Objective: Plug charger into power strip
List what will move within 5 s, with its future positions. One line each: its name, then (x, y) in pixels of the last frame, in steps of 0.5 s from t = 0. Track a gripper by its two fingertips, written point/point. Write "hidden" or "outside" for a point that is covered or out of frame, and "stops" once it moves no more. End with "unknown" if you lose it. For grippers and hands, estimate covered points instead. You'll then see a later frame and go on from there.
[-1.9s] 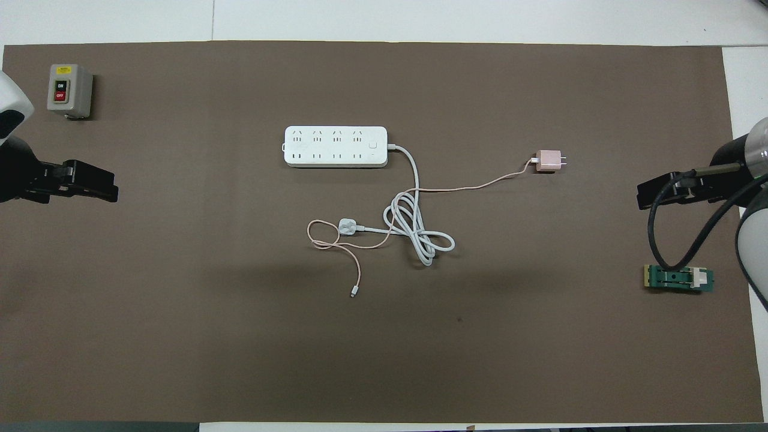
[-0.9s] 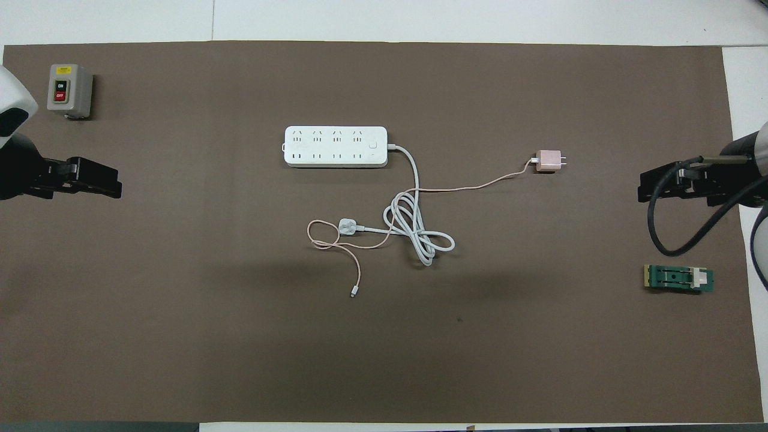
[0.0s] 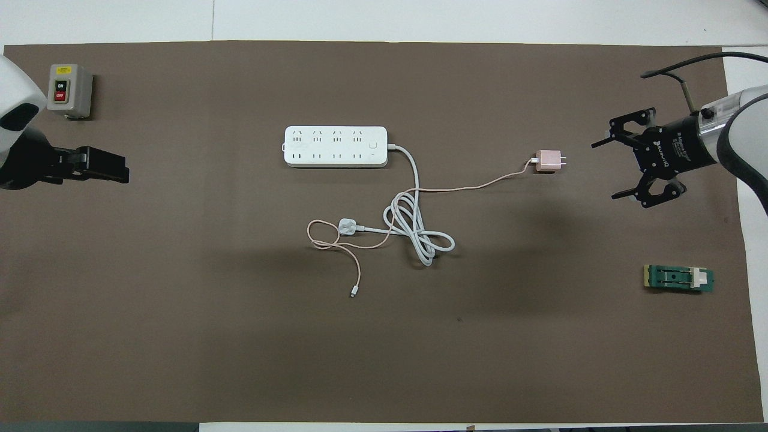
pink charger with cable: (548, 161) (548, 161) (548, 161) (548, 161) (548, 161) (548, 163) (533, 151) (496, 134) (425, 135) (355, 146) (336, 154)
robot's left gripper: (122, 175)/(60, 176) (140, 173)/(81, 175) (145, 176)/(86, 178) (163, 189)/(105, 189) (183, 195)/(131, 195) (195, 197)/(151, 201) (214, 181)/(187, 196) (209, 147)/(204, 173) (269, 116)/(273, 144) (297, 109)/(305, 135) (305, 139)/(316, 160)
robot's right gripper: (613, 193)/(595, 147) (581, 192)/(571, 149) (568, 182)/(561, 141) (560, 183)/(553, 144) (554, 181)/(549, 142) (548, 173)/(545, 153) (535, 166)/(532, 145) (499, 147)/(494, 123) (427, 149)/(422, 124) (358, 161)/(356, 135) (339, 169)/(337, 142)

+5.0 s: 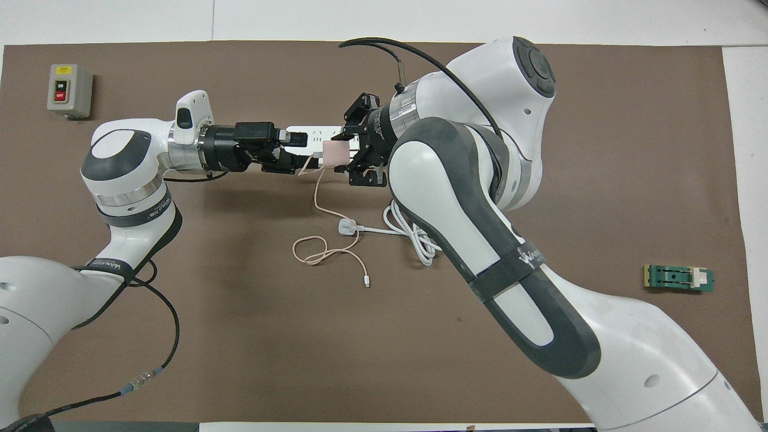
pink charger with cable: (336, 154) (336, 154) (336, 154) (336, 154) (338, 151) (338, 151) (322, 151) (268, 139) (231, 146) (245, 152) (260, 144)
robot's left gripper: (305, 137)/(315, 158) (304, 146)/(315, 163) (328, 147)/(334, 162) (335, 149)/(340, 162) (341, 152)/(343, 158) (341, 153)/(343, 158) (327, 152)/(328, 157) (275, 142)/(273, 142) (228, 154)/(221, 149) (248, 152)/(240, 141) (257, 140)/(253, 125)
robot's right gripper: (340, 168)/(337, 142) (339, 169)/(336, 143) (339, 169)/(337, 142) (340, 168)/(338, 142) (341, 167)/(339, 141) (341, 167)/(340, 141) (355, 170)/(356, 119) (435, 139)/(433, 85) (551, 153)/(520, 107) (624, 147)/(571, 126) (694, 159)/(631, 161)

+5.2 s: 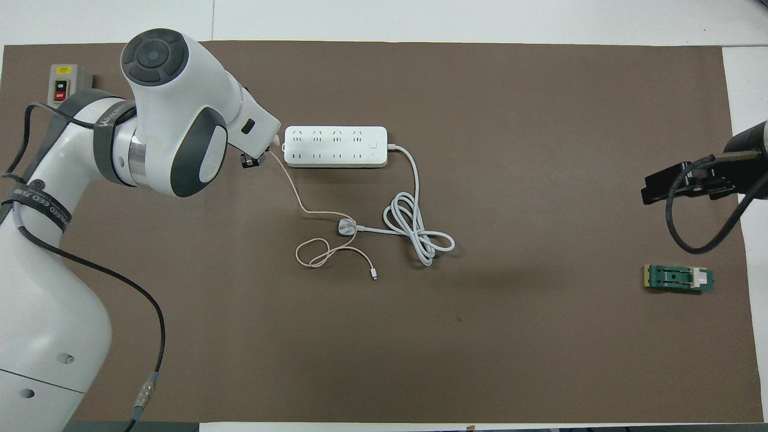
robot's left gripper: (263, 147)/(260, 132) (279, 146)/(279, 131) (287, 154)/(286, 140) (286, 157)/(286, 142) (288, 158)/(288, 144) stops
robot's right gripper: (710, 192)/(647, 196) (726, 201)/(661, 206) (724, 200)/(659, 205) (726, 194)/(660, 199) stops

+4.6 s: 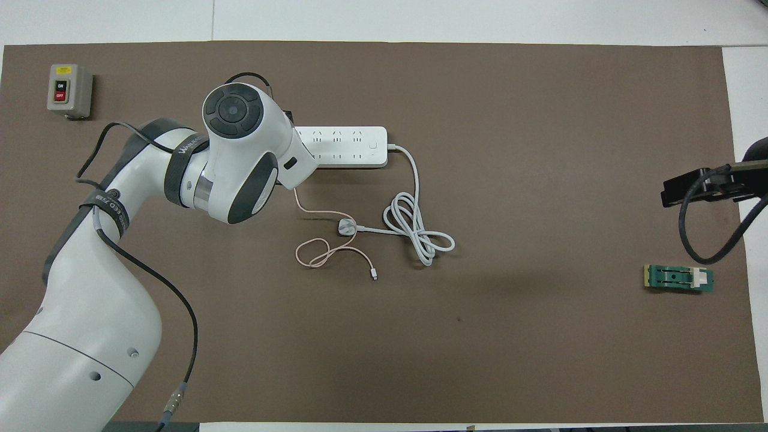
robot's left gripper: (290, 161)/(291, 147) (290, 160)/(292, 146) (290, 160)/(292, 146) (290, 160)/(292, 146) (290, 160)/(292, 146) (299, 164)/(300, 123) (291, 166)/(283, 119) (240, 186)/(208, 137) (179, 182)/(120, 162) (168, 191)/(105, 183) (152, 191)/(86, 184)

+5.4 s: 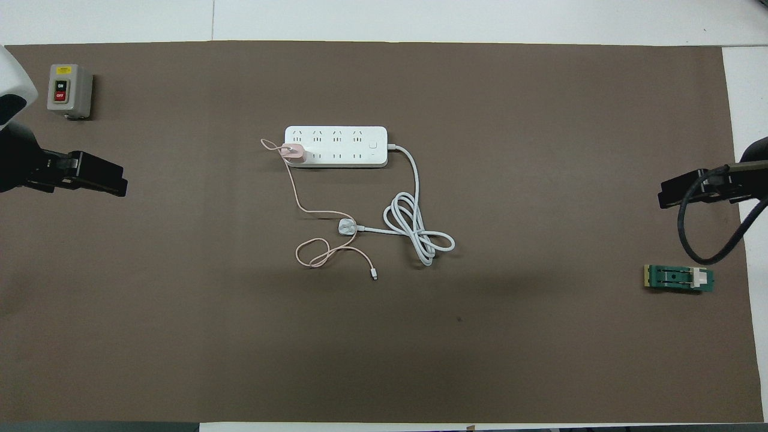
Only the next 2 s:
robot's left gripper: (118, 188)/(50, 185) (92, 204)/(23, 205) (105, 207)/(39, 208) (114, 206)/(50, 206) (119, 205)/(55, 204)

